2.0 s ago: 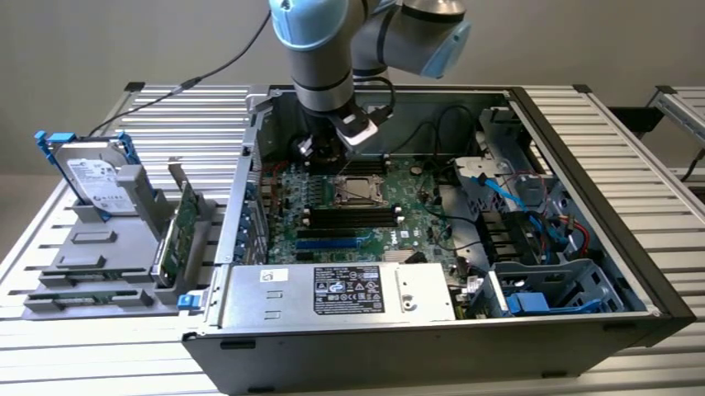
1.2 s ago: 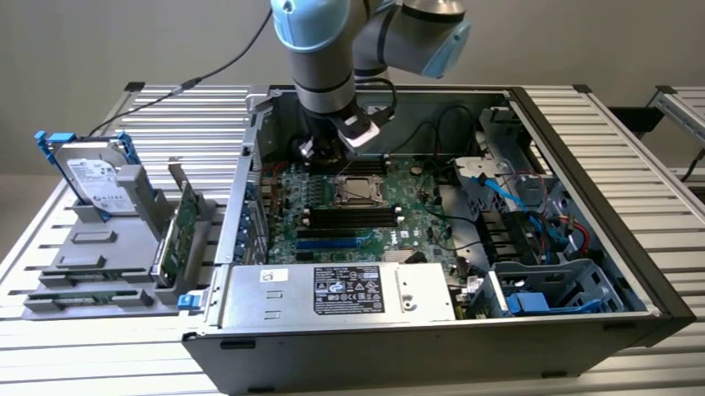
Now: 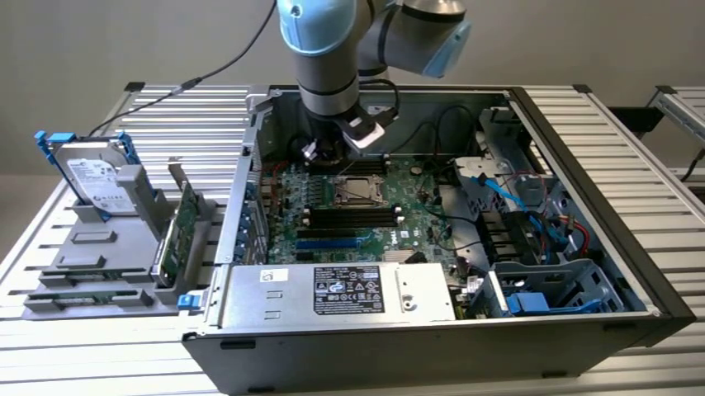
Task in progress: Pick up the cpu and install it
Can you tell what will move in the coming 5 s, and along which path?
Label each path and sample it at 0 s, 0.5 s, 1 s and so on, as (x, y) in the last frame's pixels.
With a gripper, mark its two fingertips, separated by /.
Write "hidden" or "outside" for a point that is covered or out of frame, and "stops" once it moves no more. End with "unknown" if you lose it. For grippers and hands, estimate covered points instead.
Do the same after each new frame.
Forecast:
gripper: (342, 164)/(342, 164) (343, 165)/(343, 164) (346, 165)/(346, 165) (349, 166)/(350, 166) (352, 167)/(352, 167) (354, 168)/(354, 168) (355, 169)/(355, 169) stops

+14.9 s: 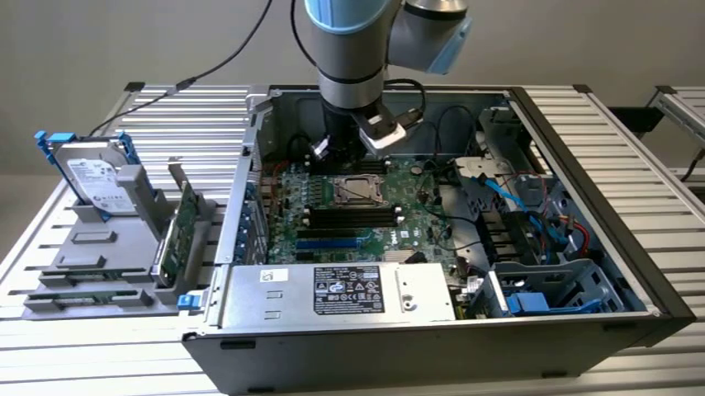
gripper: (354, 169)/(355, 169) (354, 168)/(355, 167) (354, 171)/(354, 171) (354, 175)/(354, 175) (353, 177)/(353, 177) (352, 178)/(352, 178) (349, 181)/(350, 181) (344, 182)/(345, 182) stops

